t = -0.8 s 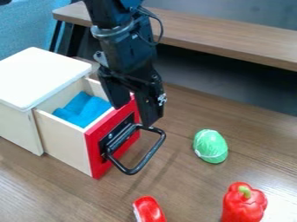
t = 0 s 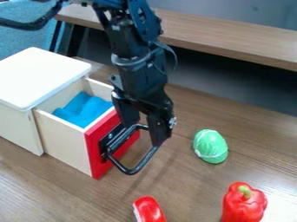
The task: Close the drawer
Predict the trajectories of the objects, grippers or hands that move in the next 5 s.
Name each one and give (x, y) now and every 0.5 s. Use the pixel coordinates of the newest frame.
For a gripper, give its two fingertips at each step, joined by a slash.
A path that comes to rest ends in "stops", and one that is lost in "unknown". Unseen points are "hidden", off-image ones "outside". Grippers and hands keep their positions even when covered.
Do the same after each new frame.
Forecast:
wooden drawer with red front: (86, 124) (86, 124) (86, 124) (86, 124) (81, 122) (72, 118) (63, 114) (55, 110) (47, 106) (41, 103) (39, 102)
black robot gripper: (131, 126)/(158, 145) (135, 145)/(164, 164) (125, 147)/(155, 164) (113, 145)/(144, 160) (106, 143)/(134, 156) (98, 139)/(124, 152) (89, 134)/(115, 147) (80, 129)/(105, 142) (71, 125)/(97, 137) (65, 122)/(91, 134) (63, 120)/(88, 133)

